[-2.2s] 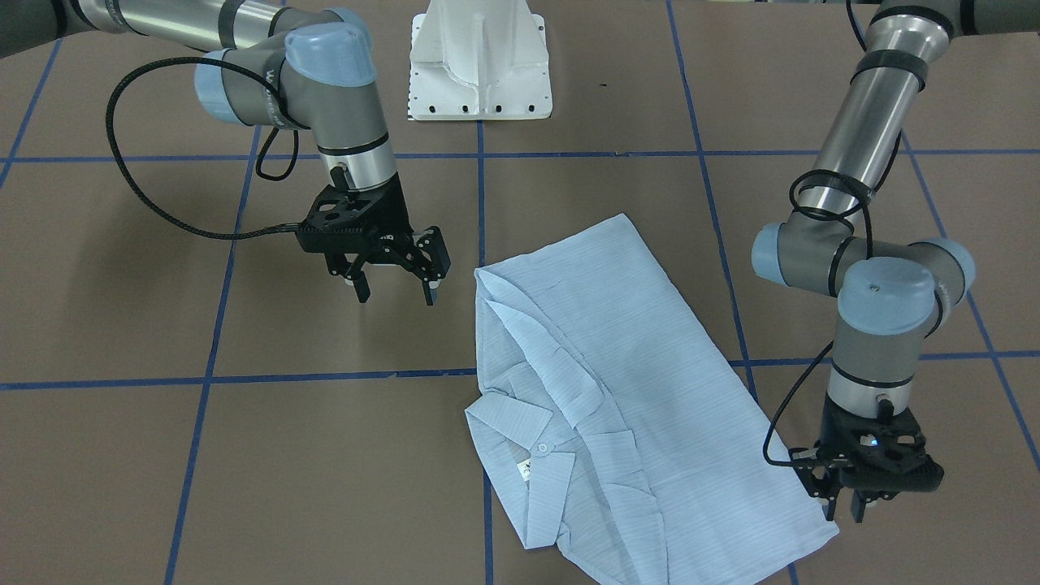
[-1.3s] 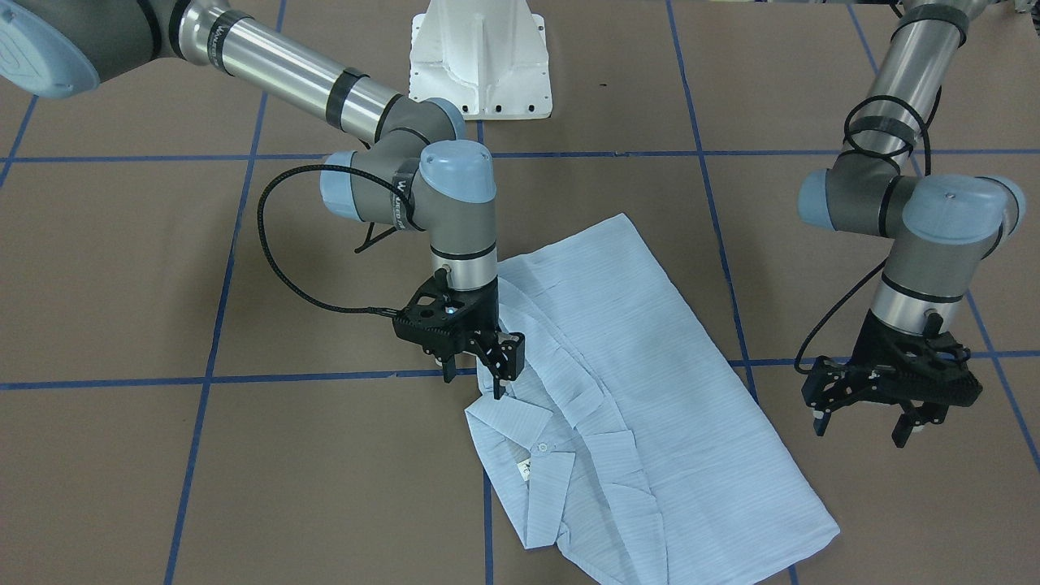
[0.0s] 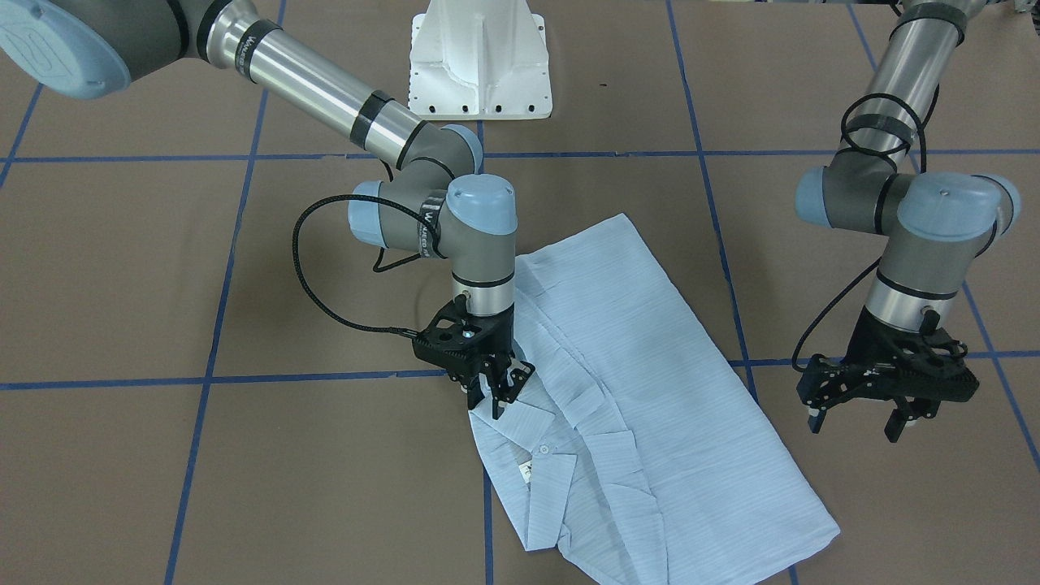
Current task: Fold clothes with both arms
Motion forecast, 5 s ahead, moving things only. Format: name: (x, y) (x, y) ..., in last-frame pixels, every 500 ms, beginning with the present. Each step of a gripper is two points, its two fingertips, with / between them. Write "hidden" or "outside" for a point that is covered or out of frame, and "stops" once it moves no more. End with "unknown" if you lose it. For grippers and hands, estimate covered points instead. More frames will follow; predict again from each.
light blue striped shirt: (626, 426) (608, 417) (590, 409) (556, 398) (525, 390) stops
robot's left gripper: (886, 438)/(815, 429) (887, 431)/(815, 421) (887, 419)/(816, 409) (884, 415)/(814, 405) (881, 412)/(812, 401) (873, 409)/(804, 397) stops
robot's right gripper: (499, 416)/(473, 405) (491, 410)/(489, 410) (460, 372)/(458, 372) (393, 324)/(391, 323) (381, 314)/(376, 313) (458, 281)/(407, 278) (484, 240)/(428, 243) (466, 231)/(431, 239) (455, 234)/(445, 237) (452, 236)/(452, 236) (431, 241)/(431, 241)

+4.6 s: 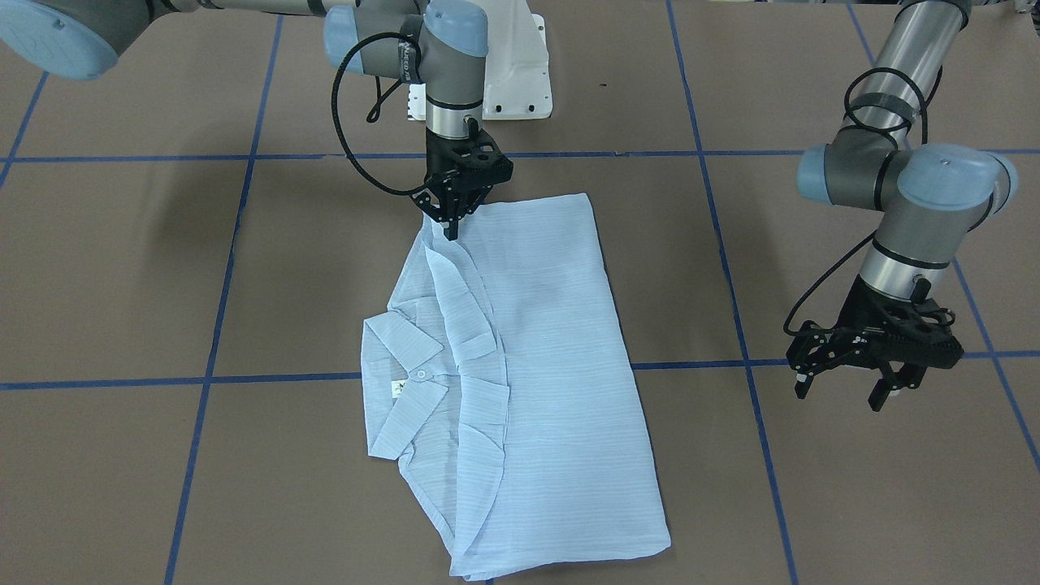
light blue striped shirt: (525, 390) (524, 389) (523, 389) (522, 388) (522, 388) (522, 388) (514, 390) (500, 393) stops
robot's left gripper: (869, 408)/(801, 396) (866, 407)/(798, 395) (866, 407)/(798, 395) (866, 406)/(798, 394) (865, 406)/(797, 394) (865, 406)/(797, 394) (864, 406)/(797, 394) (865, 406)/(797, 394) (854, 401)/(787, 388) (746, 338)/(687, 321) (628, 248)/(576, 237)
robot's right gripper: (451, 238)/(451, 238) (420, 241)/(420, 241) (388, 239)/(387, 239) (405, 241)/(375, 242) (467, 285)/(411, 287) (461, 315)/(404, 317) (424, 339)/(367, 342) (383, 364)/(321, 367) (332, 364)/(263, 370) (345, 325)/(277, 335) (341, 314)/(278, 327)

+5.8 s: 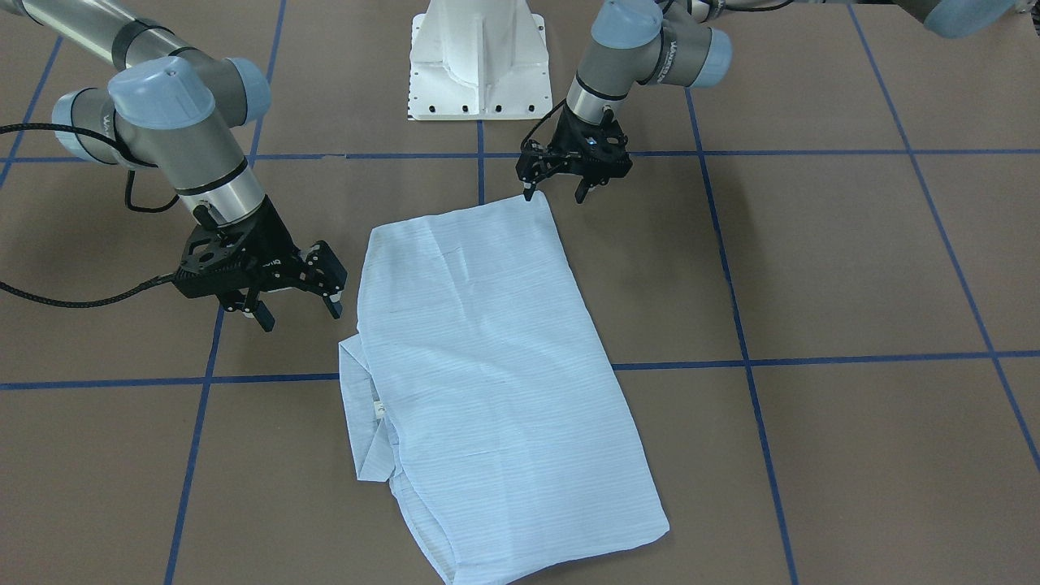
robot's left gripper: (576, 201)/(528, 199) (559, 200)/(524, 199) (552, 203)/(525, 202) (552, 204)/(526, 203) (552, 206)/(526, 205) (543, 207)/(531, 207) stops
robot's right gripper: (337, 315)/(275, 327) (336, 316)/(274, 328) (336, 317)/(273, 329) (335, 319)/(273, 330) (335, 319)/(272, 330) (334, 320)/(272, 331) (342, 317)/(283, 323) (395, 272)/(352, 260) (432, 221)/(396, 204) (438, 219)/(405, 201) (437, 229)/(406, 212)

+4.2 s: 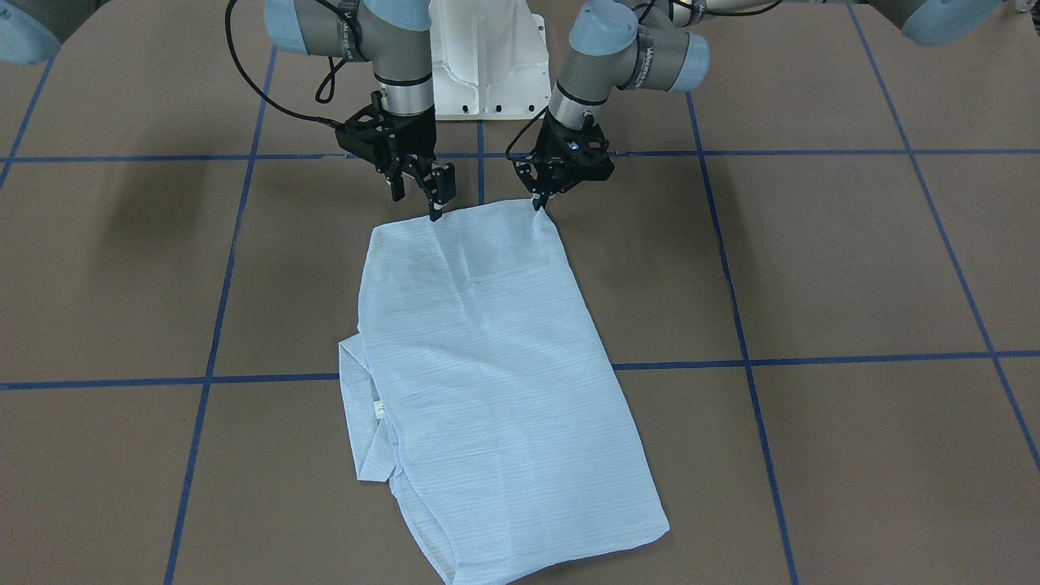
light blue striped shirt: (492, 392) (492, 392) (492, 392) (492, 392) (492, 392) (492, 391) (491, 381) (491, 354) (492, 326) (493, 302) (495, 323)
robot's left gripper: (537, 208)/(537, 208) (538, 207)/(538, 207) (538, 208)/(538, 208) (538, 208)/(538, 208) (537, 207)/(536, 207) (535, 206)/(535, 206) (527, 176)/(527, 176) (533, 103)/(533, 103) (543, 96)/(543, 96) (561, 165)/(561, 165) (583, 269)/(583, 269)
robot's right gripper: (435, 218)/(401, 200) (439, 221)/(407, 204) (436, 231)/(405, 214) (432, 237)/(405, 222) (433, 240)/(412, 228) (425, 237)/(425, 237) (428, 216)/(428, 216) (427, 121)/(426, 121) (435, 141)/(435, 141) (443, 205)/(442, 205) (472, 294)/(471, 294)

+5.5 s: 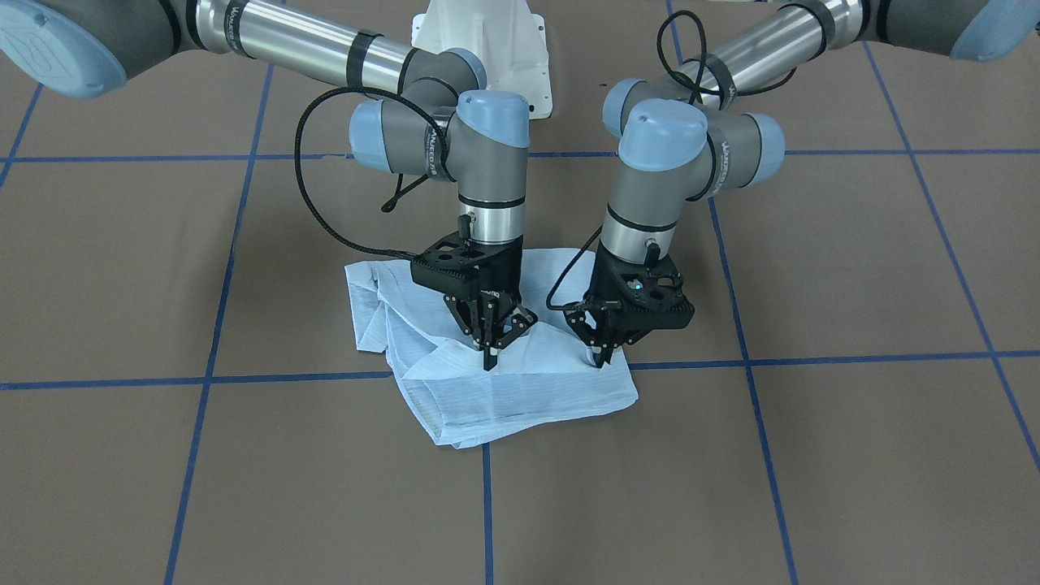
light blue striped shirt: (497, 343) (500, 348) (503, 353) (504, 354) (504, 354) (503, 354) (503, 354) (505, 358) (512, 366) (518, 374) (519, 375)
robot's left gripper: (601, 363)/(600, 363) (619, 390)/(619, 390) (635, 395)/(615, 394) (650, 381)/(589, 374) (638, 379)/(578, 371) (621, 384)/(578, 378) (605, 389)/(574, 384) (583, 388)/(582, 388) (593, 397)/(592, 396) (615, 427)/(614, 427) (643, 424)/(604, 421)
robot's right gripper: (488, 367)/(488, 366) (493, 396)/(492, 395) (500, 419)/(481, 411) (499, 421)/(438, 404) (474, 411)/(413, 397) stops

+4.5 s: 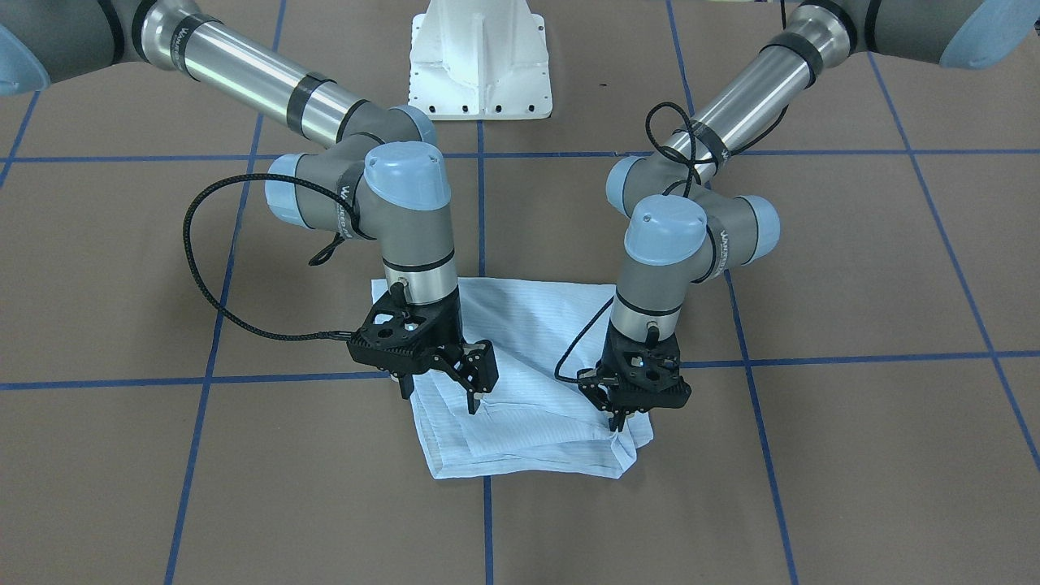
robot's left gripper: (615, 426)/(614, 426) (639, 425)/(605, 423) (659, 414)/(600, 409) (631, 415)/(618, 415) (641, 405)/(641, 405) (660, 396)/(659, 396) (675, 394)/(643, 390) (745, 366)/(681, 348) (880, 280)/(809, 256) outside/(977, 199) outside
robot's right gripper: (472, 409)/(411, 396) (472, 409)/(411, 396) (472, 409)/(411, 396) (471, 410)/(411, 396) (471, 410)/(411, 396) (470, 410)/(409, 396) (464, 415)/(405, 400) (451, 413)/(389, 400) (307, 354)/(236, 351) (86, 276)/(5, 285) outside

